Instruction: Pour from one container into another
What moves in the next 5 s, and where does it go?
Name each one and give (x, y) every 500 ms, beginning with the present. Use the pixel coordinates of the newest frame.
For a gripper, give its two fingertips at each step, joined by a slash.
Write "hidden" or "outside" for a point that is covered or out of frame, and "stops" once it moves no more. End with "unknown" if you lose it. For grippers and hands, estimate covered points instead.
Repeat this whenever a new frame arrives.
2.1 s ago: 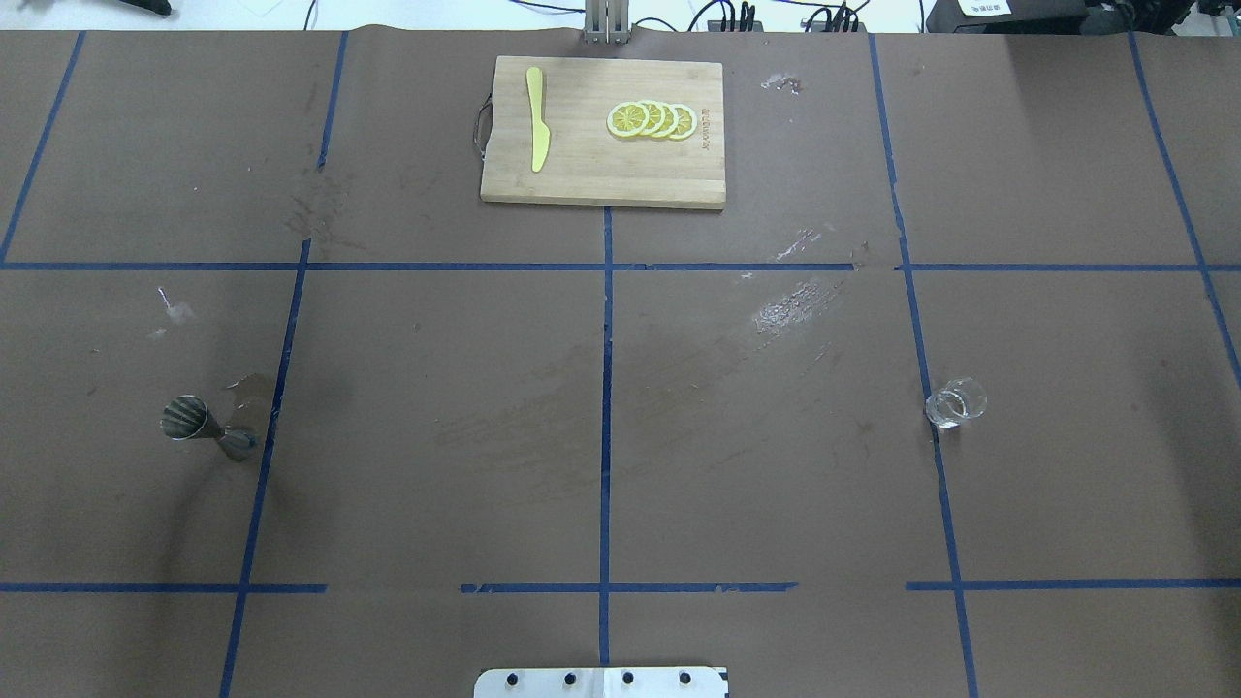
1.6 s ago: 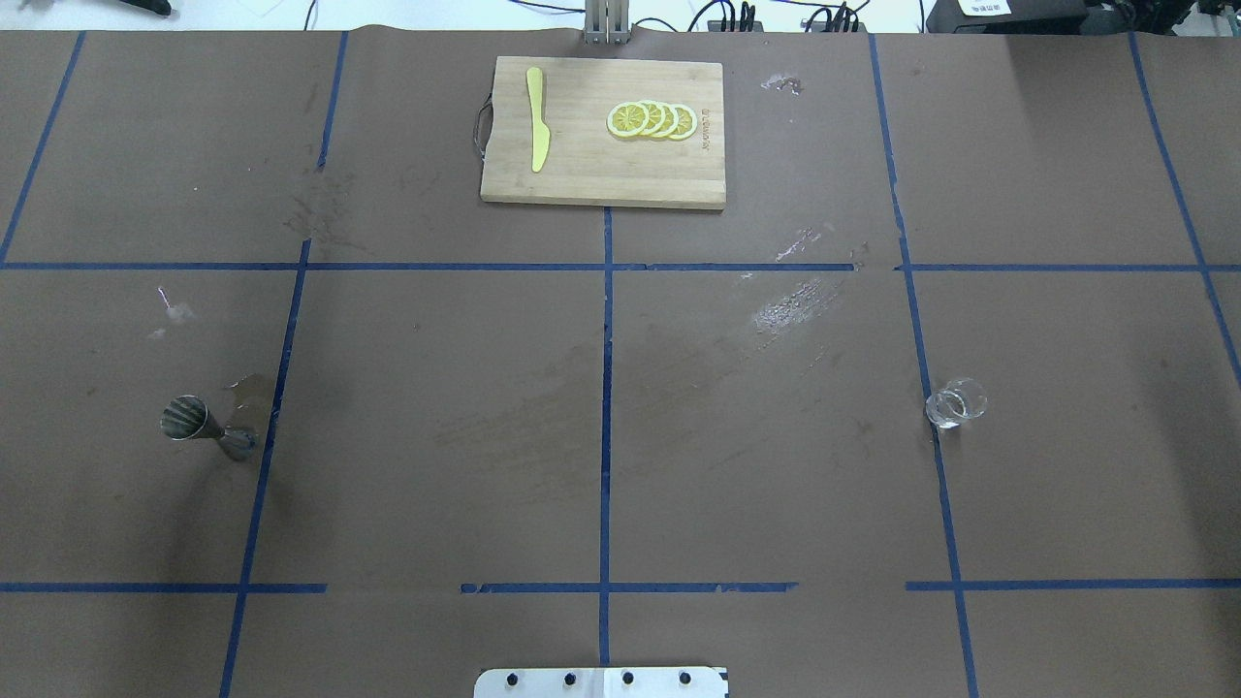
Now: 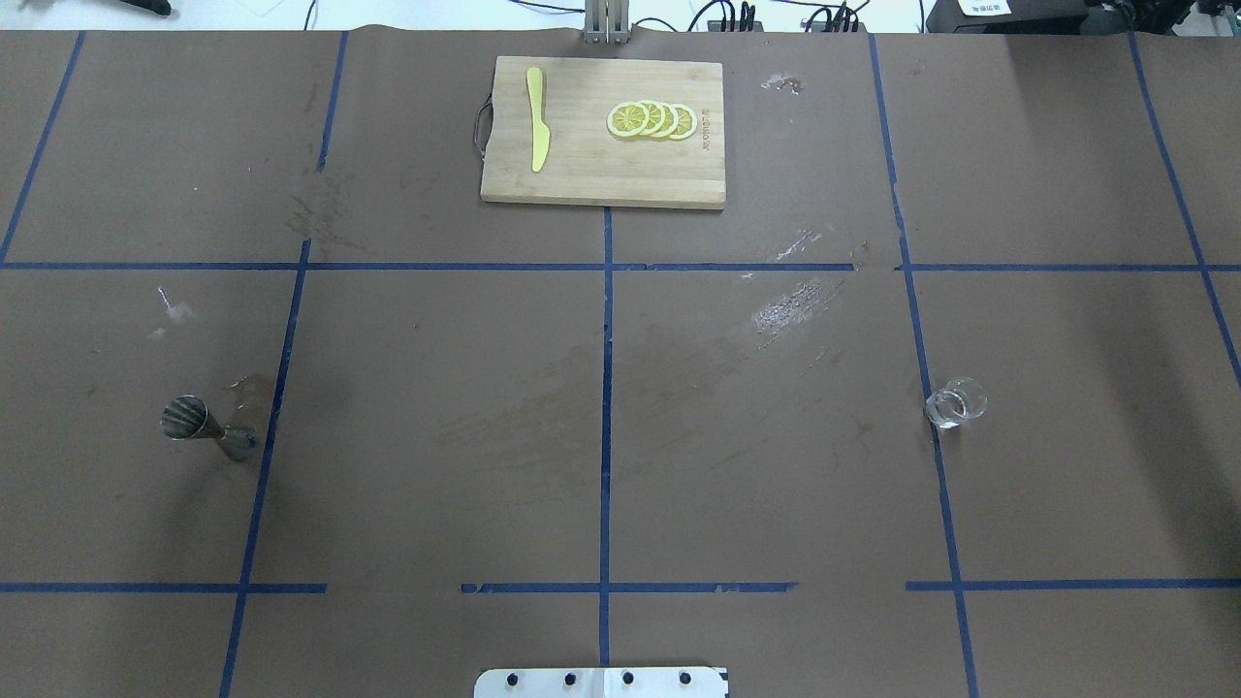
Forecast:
robot's left gripper: outside outside/(30, 203) (49, 242)/(112, 283) (127, 331)/(193, 363) (144, 389)/(214, 418) (164, 417)/(234, 443) (179, 427)/(246, 451) (198, 428)/(242, 444) stops

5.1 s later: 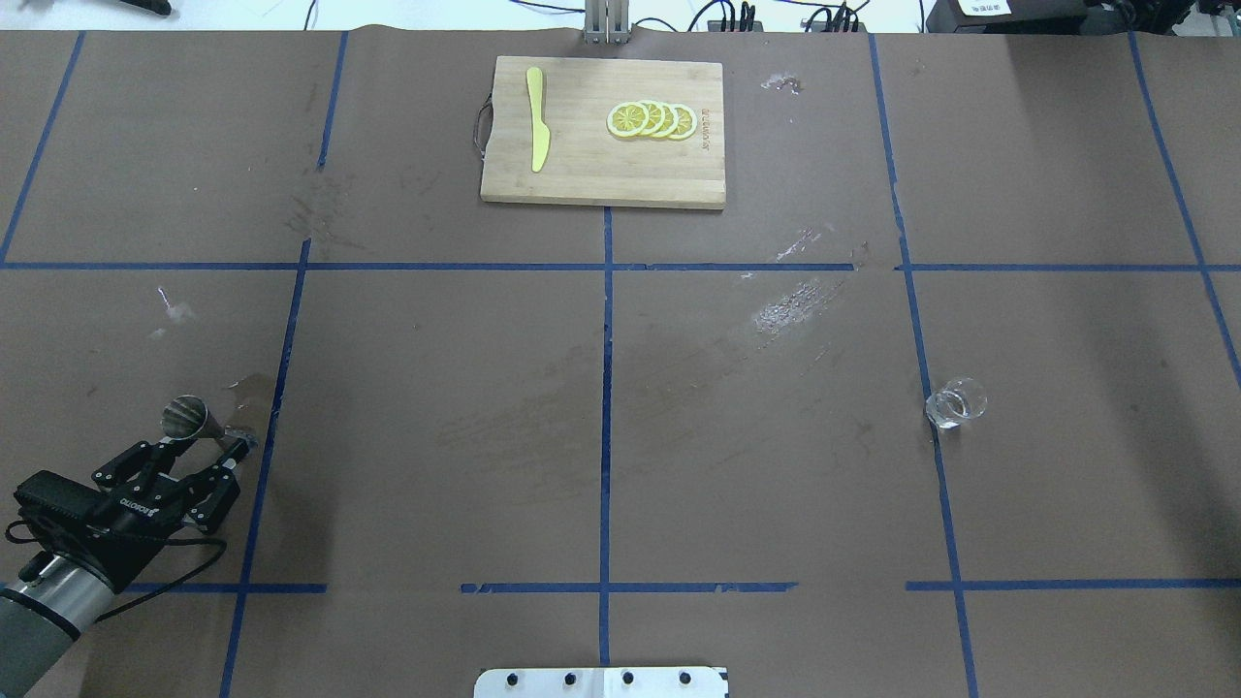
metal jigger: (207, 427) (207, 427) (216, 422) (246, 405) (275, 389) (322, 372) (447, 351) (557, 323) (580, 299) stops
robot's left gripper: (200, 425)/(244, 441) (197, 414)/(240, 430) (219, 416)/(236, 422) (211, 409)/(227, 415) (233, 382)/(246, 392) (350, 376)/(358, 391) (511, 366)/(515, 384) (576, 315)/(580, 332) (588, 303)/(592, 320) stops
robot's right gripper: outside outside outside outside outside outside outside (1210, 225)/outside (1062, 264)/(1141, 253) (975, 298)/(1055, 292) (945, 339)/(1027, 337)

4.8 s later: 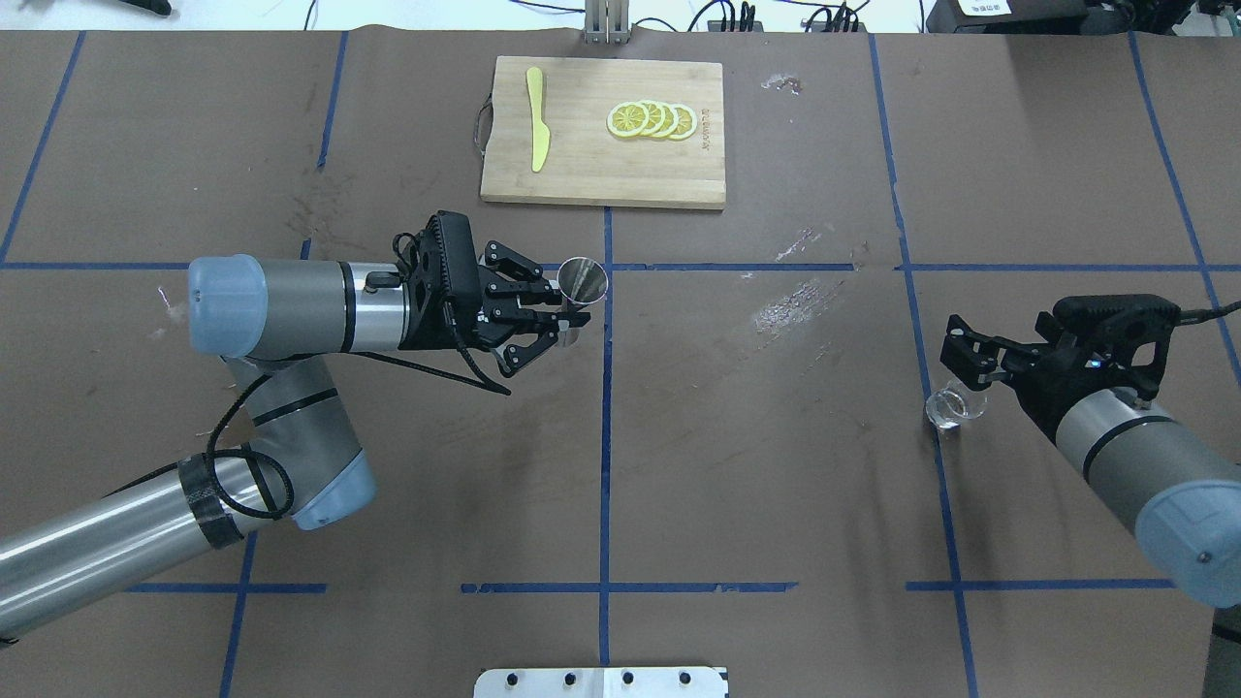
small clear glass beaker: (956, 403) (956, 403) (956, 403) (956, 403) (956, 403) (955, 403) (954, 403) (955, 393) (949, 363) (939, 333) (836, 294)
robot's right gripper: (951, 323)/(1032, 321) (938, 363)/(1019, 360) (937, 383)/(1016, 381) (931, 391)/(1007, 391) (913, 400)/(987, 399) (922, 398)/(980, 397) (930, 394)/(970, 393) (926, 386)/(967, 384) (921, 356)/(962, 348) (909, 328)/(952, 315) (801, 292)/(845, 275)

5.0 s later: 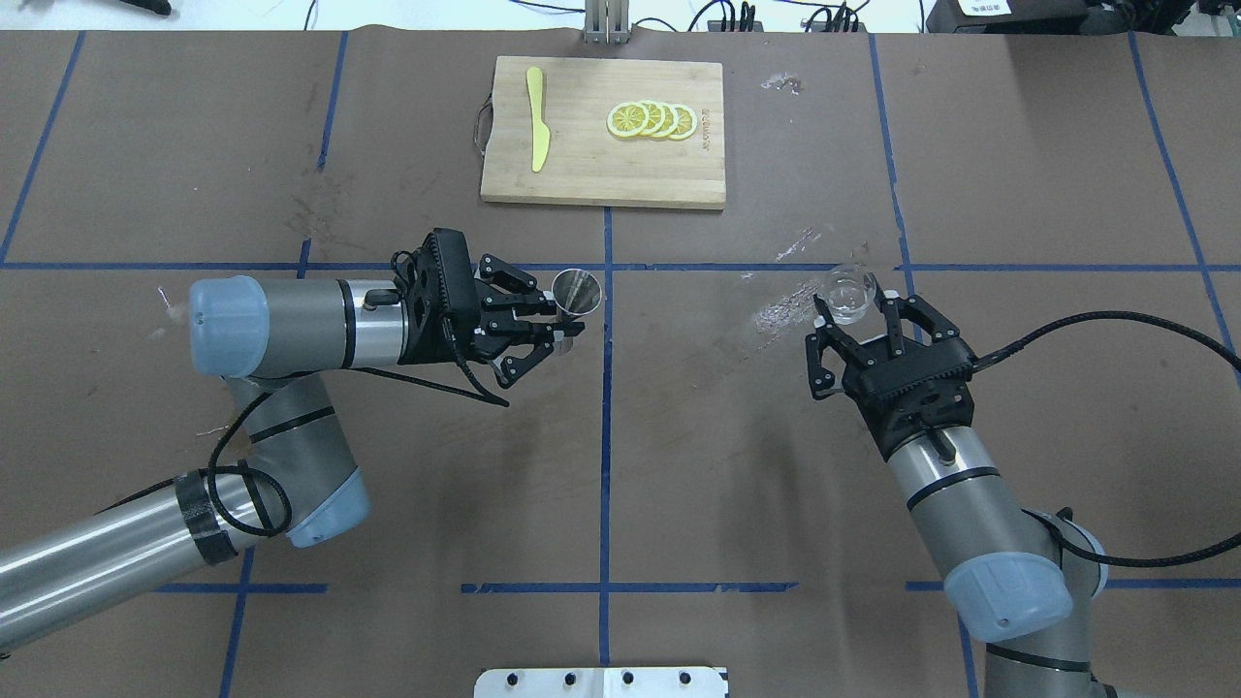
metal jigger: (572, 308) (582, 320) (591, 332) stops
small clear glass beaker: (845, 297) (739, 271) (690, 276) (672, 289) (655, 302) (647, 302) (640, 296) (640, 290) (640, 284) stops
robot's left gripper: (580, 312)/(585, 329) (590, 324)/(594, 341) (596, 334)/(602, 351) stops
robot's right gripper: (811, 295)/(855, 278) (706, 267)/(751, 247) (670, 275)/(715, 251) (660, 299)/(701, 272) (644, 313)/(683, 284) (639, 314)/(674, 283) (630, 311)/(663, 279) (631, 302)/(657, 267) (630, 290)/(650, 254) stops

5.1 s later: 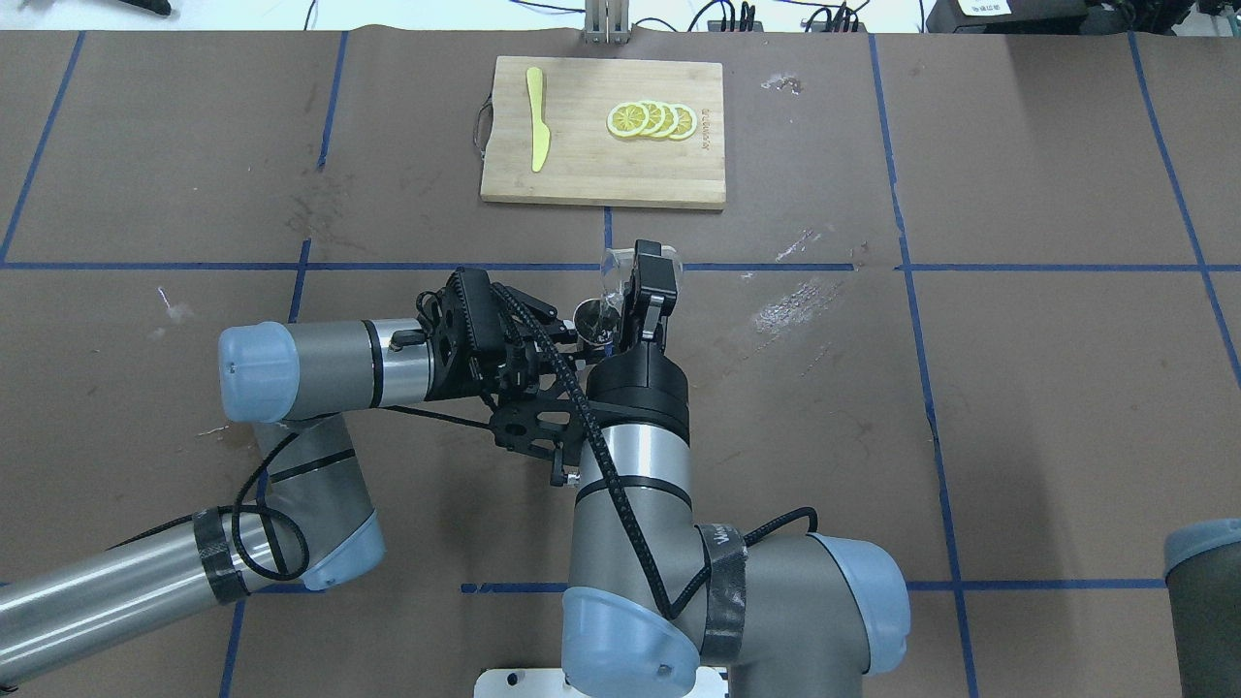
metal jigger: (593, 335) (593, 335) (593, 335) hidden (587, 337) (585, 335) (523, 321) (376, 320) (226, 312) (160, 313) (152, 337)
small clear glass beaker: (640, 277) (639, 276) (634, 271) (617, 251) (627, 228) (672, 226) (754, 243) (848, 258) (881, 261) stops
robot's left gripper: (600, 339)/(605, 356) (600, 339)/(605, 356) (599, 339)/(604, 356) (599, 340)/(605, 357) (598, 340)/(603, 357) (592, 336)/(597, 353) (550, 322)/(556, 339) (404, 323)/(410, 338) (239, 325)/(247, 339) (168, 297)/(180, 306) (170, 335)/(185, 342)
robot's right gripper: (635, 285)/(646, 246) (635, 284)/(646, 246) (629, 280)/(640, 242) (611, 265)/(629, 225) (608, 241)/(643, 205) (662, 240)/(708, 216) (732, 252)/(777, 232) (824, 265)/(869, 247) (852, 268)/(896, 250) stops

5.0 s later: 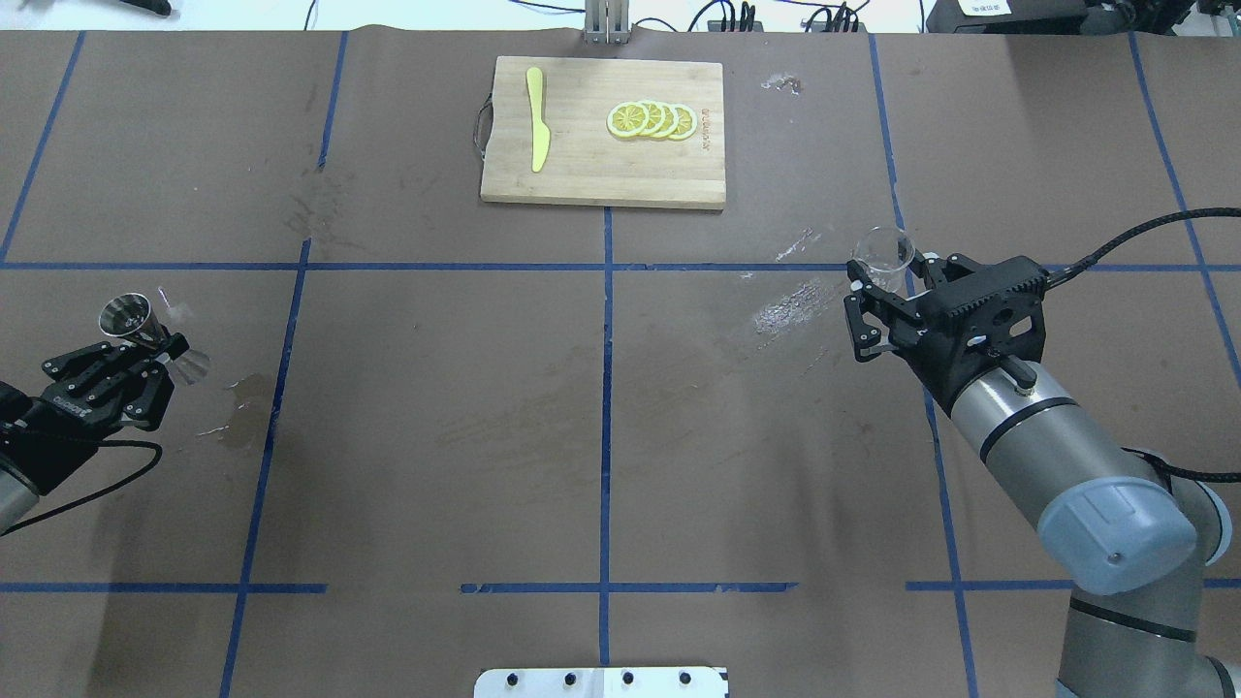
metal jigger: (151, 335) (162, 358) (187, 367) (198, 368) (207, 378) (213, 387) (219, 395) stops
robot's left gripper: (170, 332)/(184, 339) (175, 355)/(192, 360) (203, 360)/(218, 364) (213, 363)/(229, 366) (222, 374)/(237, 379) (227, 381)/(242, 385) (230, 385)/(247, 390) (237, 386)/(257, 392) (222, 383)/(262, 394) (184, 374)/(253, 390) (163, 354)/(234, 365)

